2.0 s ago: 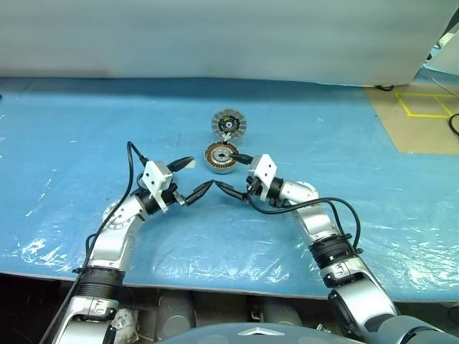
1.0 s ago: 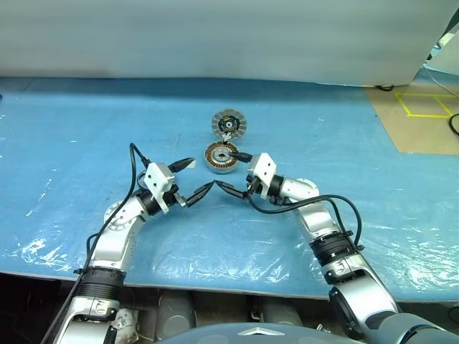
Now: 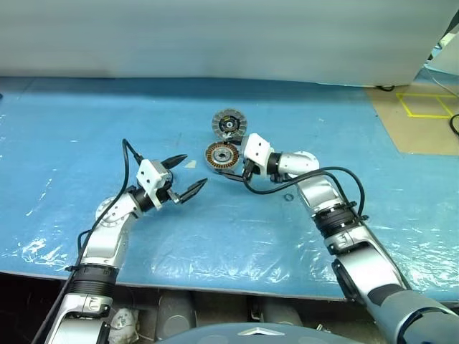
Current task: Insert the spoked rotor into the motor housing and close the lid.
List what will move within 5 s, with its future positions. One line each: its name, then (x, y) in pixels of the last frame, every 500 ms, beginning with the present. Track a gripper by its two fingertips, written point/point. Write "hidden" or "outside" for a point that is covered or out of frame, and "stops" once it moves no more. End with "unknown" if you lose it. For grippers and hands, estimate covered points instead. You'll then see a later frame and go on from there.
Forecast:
motor housing with copper coils: (222, 158) (224, 155) (228, 152) (212, 175) (211, 181) stops
round grey motor lid: (229, 125) (237, 125) (247, 127) (217, 143) (207, 148) stops
small metal ring: (289, 197) (289, 197) (289, 197) (289, 197) (289, 197) (291, 197) (292, 198) (292, 198) (292, 198) (286, 197) (244, 178)
left gripper: (187, 155)/(207, 178) (185, 155)/(205, 178) (183, 156)/(204, 178) (183, 154)/(204, 178) (184, 157)/(203, 182) (192, 166)/(211, 192) (203, 175)/(220, 202) (212, 178)/(229, 204) (214, 179)/(230, 206) (213, 178)/(229, 204) (196, 176)/(214, 203)
right gripper: (224, 140)/(216, 172) (226, 146)/(220, 168) (229, 150)/(224, 164) (222, 176)/(220, 180) (220, 194)/(219, 204) (258, 165)/(253, 180) (293, 173)/(281, 190) (295, 186)/(280, 208) (296, 191)/(282, 210) (287, 193)/(281, 201) (244, 173)/(241, 182)

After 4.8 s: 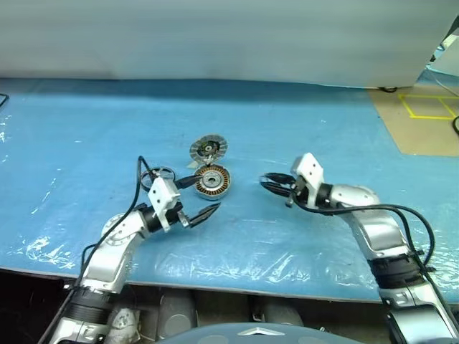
small metal ring: (264, 179) (214, 176) (210, 178) stops
left gripper: (203, 176)/(220, 204) (184, 178)/(204, 203) (181, 181)/(202, 206) (183, 179)/(203, 205) (183, 179)/(204, 204) (184, 180)/(204, 204) (186, 179)/(206, 205) (184, 177)/(204, 203) (163, 159)/(182, 181) (157, 155)/(171, 173) (157, 158)/(166, 172)
right gripper: (264, 175)/(260, 183) (215, 171)/(213, 180) (212, 174)/(211, 182) (212, 173)/(209, 181) (212, 170)/(208, 182) (213, 168)/(207, 184) (208, 174)/(205, 180) (205, 176)/(203, 179) (214, 174)/(213, 177) (218, 173)/(217, 176) (219, 172)/(218, 175)

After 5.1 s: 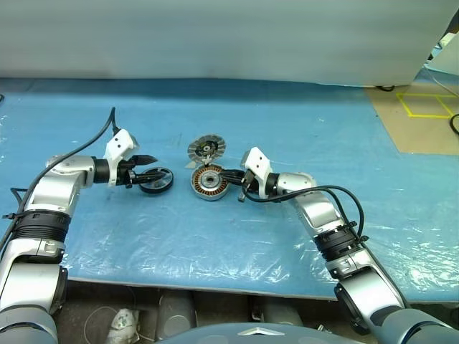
spoked rotor: (156, 181) (156, 181) (153, 181) (154, 181) (165, 182) (193, 176) (207, 173) (213, 171) (214, 172) (218, 175) (219, 177)
left gripper: (158, 160)/(166, 173) (153, 168)/(160, 183) (152, 169)/(161, 186) (152, 170)/(160, 186) (164, 176)/(167, 184) (192, 172)/(194, 178) (205, 169)/(207, 175) (212, 167)/(213, 173) (212, 168)/(214, 173) (207, 161)/(215, 176) (222, 165)/(225, 171)
right gripper: (219, 172)/(218, 175) (220, 173)/(219, 176) (220, 176)/(219, 179) (219, 182)/(218, 185) (218, 183)/(217, 186) (227, 180)/(226, 183) stops

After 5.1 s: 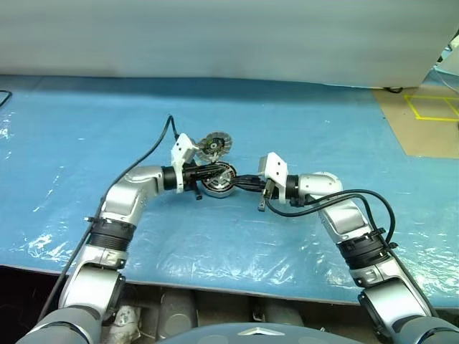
round grey motor lid: (214, 146) (214, 147) (218, 151) (216, 151) (223, 159) (229, 168) (235, 177) (232, 175) (229, 173) (228, 174) (225, 175)
left gripper: (227, 166)/(227, 169) (228, 168)/(229, 171) (226, 146)/(227, 149) (188, 87)/(189, 90) (206, 124)/(207, 126) (222, 154)/(223, 156) (239, 183)/(240, 186) (223, 160)/(224, 163) (205, 177)/(206, 180) (195, 187)/(196, 189) (194, 188)/(195, 190)
right gripper: (230, 179)/(229, 182) (228, 178)/(227, 181) (225, 171)/(224, 173) (226, 177)/(225, 180) (240, 177)/(239, 179) (255, 177)/(254, 180) (270, 178)/(269, 180) (247, 161)/(242, 170) (231, 159)/(218, 181) (230, 160)/(215, 181) (227, 161)/(215, 179)

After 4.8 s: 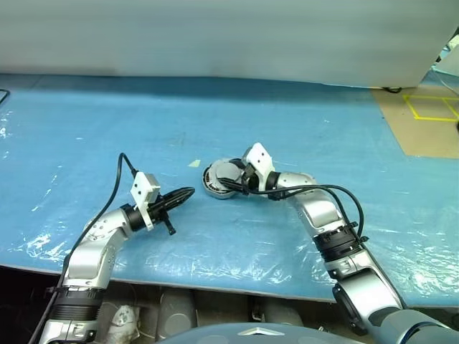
motor housing with copper coils: (221, 181) (217, 181) (215, 182) (212, 184) (212, 186) (214, 185) (210, 184) stops
round grey motor lid: (227, 175) (222, 176) (216, 178) (212, 181) (212, 183) (217, 180) (209, 181) stops
left gripper: (194, 188)/(194, 190) (194, 188)/(195, 190) (193, 189)/(194, 191) (192, 191)/(193, 193) (193, 192)/(194, 194) (194, 193)/(195, 195) (194, 194)/(194, 196) (192, 194)/(193, 196) (185, 195)/(187, 197) (183, 188)/(184, 190) (186, 178)/(188, 181)
right gripper: (229, 161)/(217, 179) (224, 161)/(212, 180) (218, 163)/(205, 182) (213, 167)/(200, 186) (213, 169)/(200, 189) (217, 166)/(206, 186) (210, 167)/(198, 186) stops

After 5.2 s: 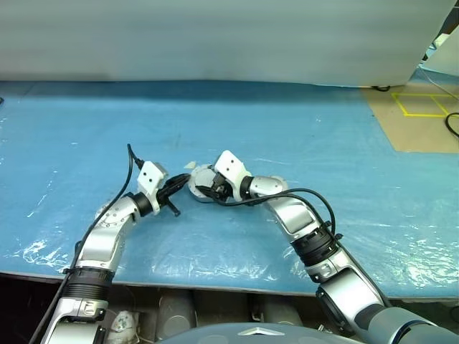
motor housing with copper coils: (208, 184) (208, 184) (210, 185) (211, 186) (211, 186) (208, 191) (205, 195) (202, 195) (196, 185) (190, 174) (186, 168)
round grey motor lid: (207, 181) (208, 181) (210, 182) (210, 182) (210, 184) (207, 187) (203, 191) (200, 191) (194, 181) (188, 171) (185, 166)
left gripper: (189, 174)/(191, 176) (194, 178)/(195, 180) (195, 178)/(196, 180) (196, 179)/(197, 181) (196, 179)/(197, 181) (196, 178)/(197, 180) (195, 177)/(196, 180) (192, 175)/(193, 177) (181, 163)/(182, 167) (169, 151)/(170, 157) (164, 149)/(164, 155)
right gripper: (209, 168)/(196, 186) (209, 168)/(196, 187) (212, 164)/(193, 190) (217, 163)/(198, 181) (226, 171)/(209, 178) (222, 181)/(210, 184) (218, 192)/(212, 190) (215, 196)/(212, 191) (212, 185)/(208, 178) (208, 173)/(204, 166) (206, 166)/(202, 159)

